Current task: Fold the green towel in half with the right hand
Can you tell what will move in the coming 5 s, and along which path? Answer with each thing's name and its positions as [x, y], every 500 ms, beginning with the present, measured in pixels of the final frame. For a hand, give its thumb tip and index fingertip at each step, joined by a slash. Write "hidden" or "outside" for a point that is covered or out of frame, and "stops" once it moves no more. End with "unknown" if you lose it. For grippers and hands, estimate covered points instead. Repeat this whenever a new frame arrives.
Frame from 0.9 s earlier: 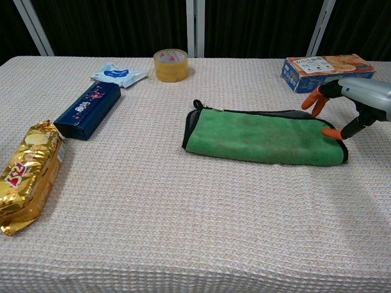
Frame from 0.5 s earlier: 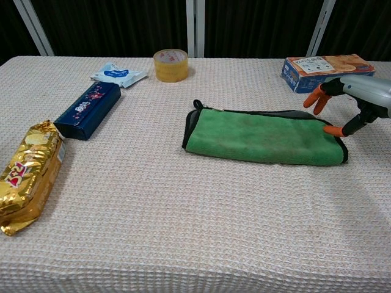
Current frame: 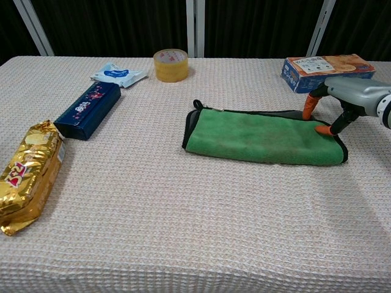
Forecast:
green towel with black trim: [265, 137] [265, 137] [265, 134] [263, 133] [263, 133] [263, 133] [263, 133] [264, 132] [282, 129] [288, 130] [265, 133]
right five-fingered robot hand: [315, 128]/[305, 119] [312, 129]/[305, 121] [308, 110]/[306, 106] [299, 116]/[291, 110] [320, 110]/[305, 71] [344, 129]/[326, 112] [334, 140]/[313, 121] [331, 130]/[316, 119] [353, 112]/[341, 106] [332, 98]/[319, 94] [254, 108]/[243, 110]

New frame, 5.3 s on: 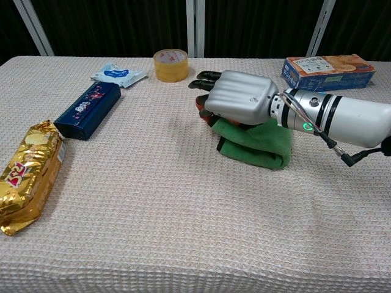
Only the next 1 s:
right five-fingered robot hand: [221, 121]/[210, 125] [248, 115]/[202, 70] outside

